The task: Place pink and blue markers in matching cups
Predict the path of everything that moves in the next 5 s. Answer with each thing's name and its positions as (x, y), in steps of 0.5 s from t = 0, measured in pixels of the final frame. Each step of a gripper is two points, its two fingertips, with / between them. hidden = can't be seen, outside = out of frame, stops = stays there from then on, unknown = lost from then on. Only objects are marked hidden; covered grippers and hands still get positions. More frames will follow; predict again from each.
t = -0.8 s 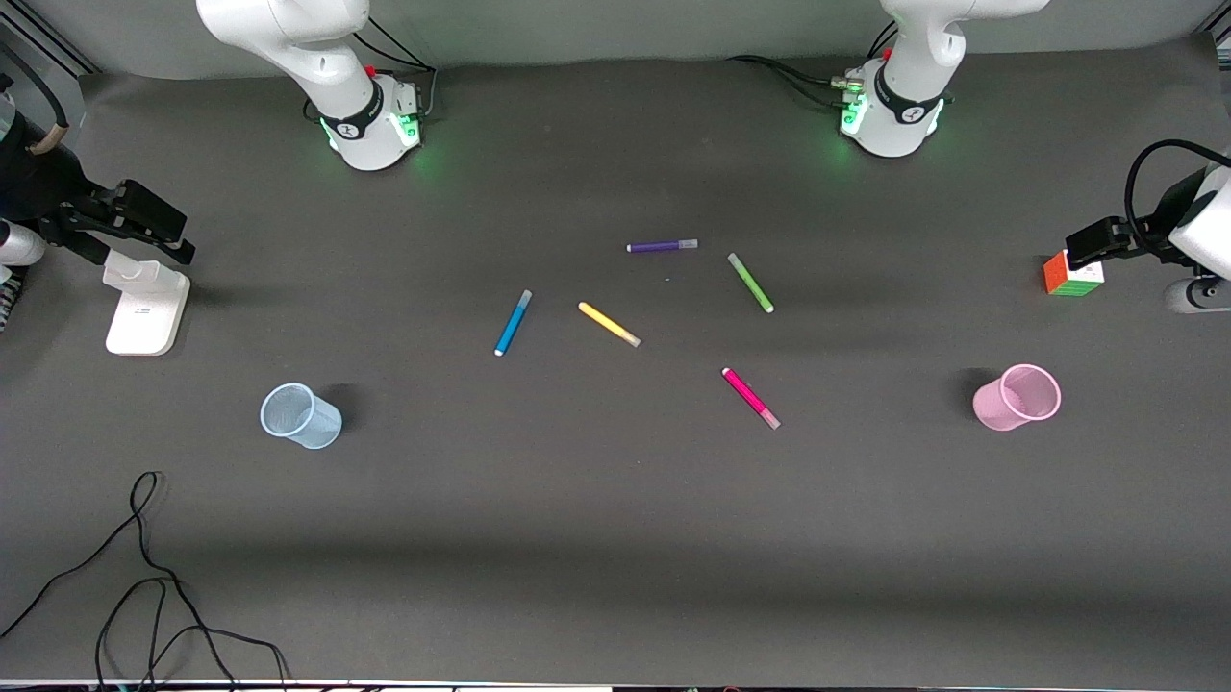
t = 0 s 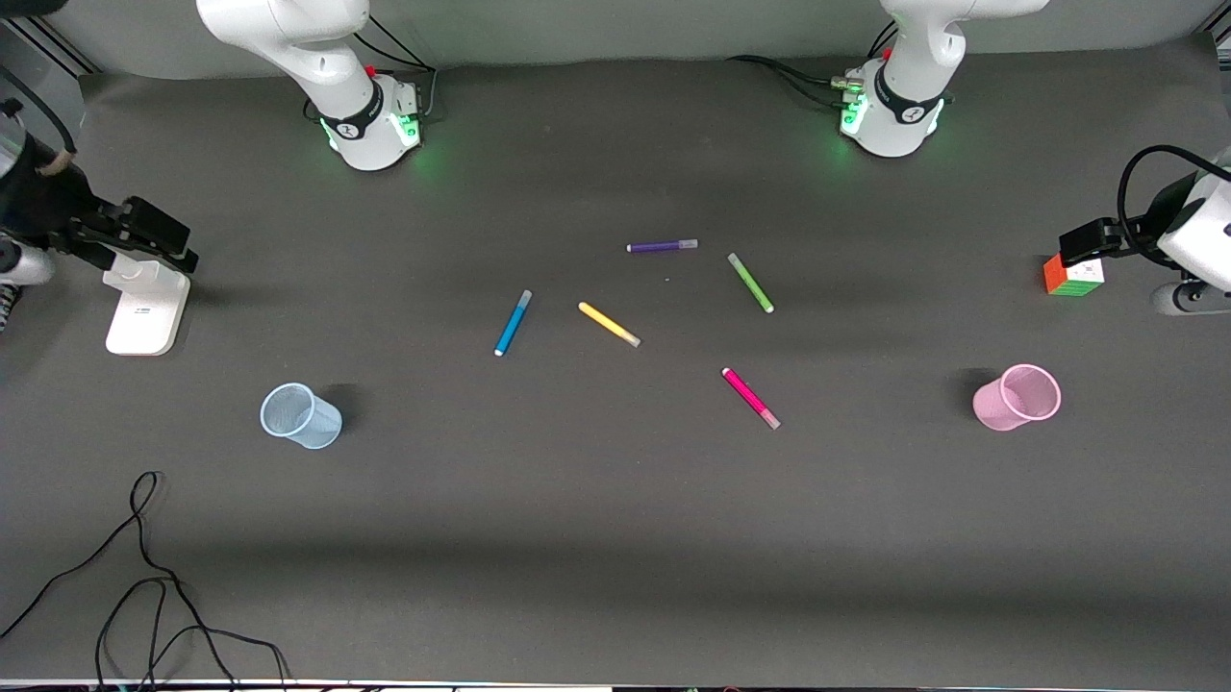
blue marker: (514, 323) (514, 323) (514, 323) (514, 323) (514, 323) (514, 323) (514, 323) (514, 323) (504, 329) (480, 345) (325, 387)
pink marker: (750, 398) (750, 398) (750, 398) hidden hidden hidden hidden hidden (887, 363) (1018, 362) (1035, 366)
robot's left gripper: (1067, 260)/(1150, 254) (967, 279)/(1043, 276) (808, 329)/(871, 314) (721, 394)/(767, 366) (711, 404)/(742, 376) (718, 395)/(739, 376) (724, 386)/(731, 380) (752, 365)/(759, 358) (890, 341)/(898, 333) (1041, 335)/(1048, 329) (1023, 347)/(1028, 341)
robot's right gripper: (117, 264)/(193, 266) (172, 299)/(240, 307) (291, 329)/(349, 332) (382, 344)/(440, 345) (407, 346)/(461, 348) (437, 344)/(489, 346) (467, 342)/(513, 343) (480, 340)/(521, 342) (496, 338)/(505, 339) (482, 354)/(491, 355) (293, 404)/(303, 408)

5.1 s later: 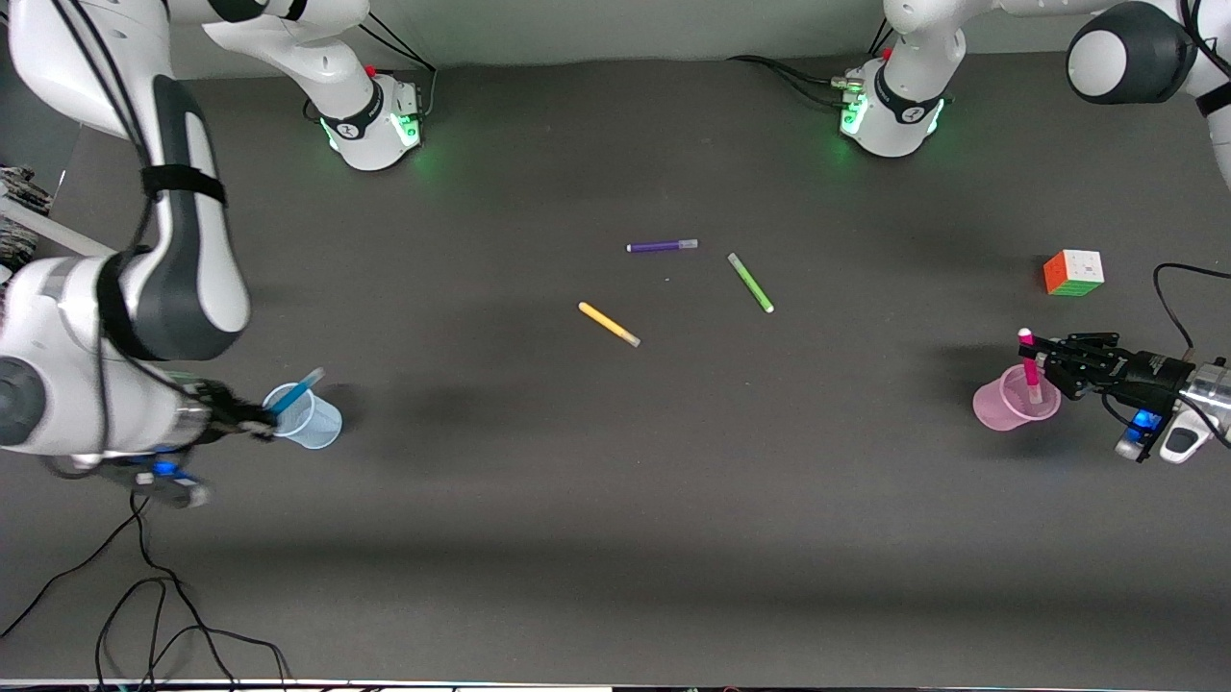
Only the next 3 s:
blue marker: (290, 396) (276, 433) (275, 424) stops
pink marker: (1031, 367) (1013, 395) stops
robot's left gripper: (1021, 348)/(1026, 342) (1014, 362)/(1024, 350) (1028, 371)/(1062, 341) (1035, 315)/(1100, 296) (1024, 243)/(1095, 226) (1008, 189)/(1082, 175) (1046, 241)/(1123, 228)
robot's right gripper: (261, 416)/(272, 420) (235, 458)/(244, 463) (236, 450)/(255, 458) (222, 430)/(273, 452) (211, 426)/(266, 444) (158, 405)/(221, 419) (64, 333)/(133, 339)

